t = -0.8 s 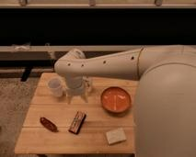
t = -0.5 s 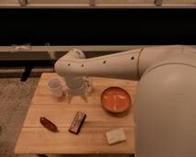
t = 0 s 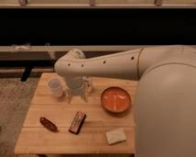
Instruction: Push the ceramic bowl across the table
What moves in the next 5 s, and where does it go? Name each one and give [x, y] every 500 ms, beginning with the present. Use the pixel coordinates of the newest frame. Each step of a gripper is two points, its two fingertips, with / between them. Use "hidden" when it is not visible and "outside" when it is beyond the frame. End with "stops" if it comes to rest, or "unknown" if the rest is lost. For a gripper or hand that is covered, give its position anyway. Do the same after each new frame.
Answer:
orange ceramic bowl: [116, 100] [116, 100] [116, 100] [116, 100] [116, 100] [118, 100] [121, 101] [124, 101] [125, 102] [127, 102] [127, 102]
robot's right gripper: [69, 103]/[88, 101] [69, 103]/[88, 101] [69, 103]/[88, 101] [69, 103]/[88, 101] [83, 101]/[100, 101] [100, 98]/[116, 100] [105, 98]/[120, 102] [109, 98]/[117, 100] [110, 99]/[111, 100] [106, 99]/[114, 102] [102, 93]/[120, 99]

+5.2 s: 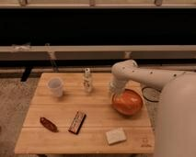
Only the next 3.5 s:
orange ceramic bowl: [127, 102] [127, 102] [128, 102] [121, 104] [113, 106] [107, 107] [101, 107] [97, 108]
robot's right gripper: [102, 95]/[121, 100] [104, 98]/[123, 102] [101, 102]/[119, 107] [89, 103]/[107, 107] [78, 105]/[96, 109] [67, 109]/[86, 112] [62, 109]/[82, 111] [72, 105]/[91, 104]

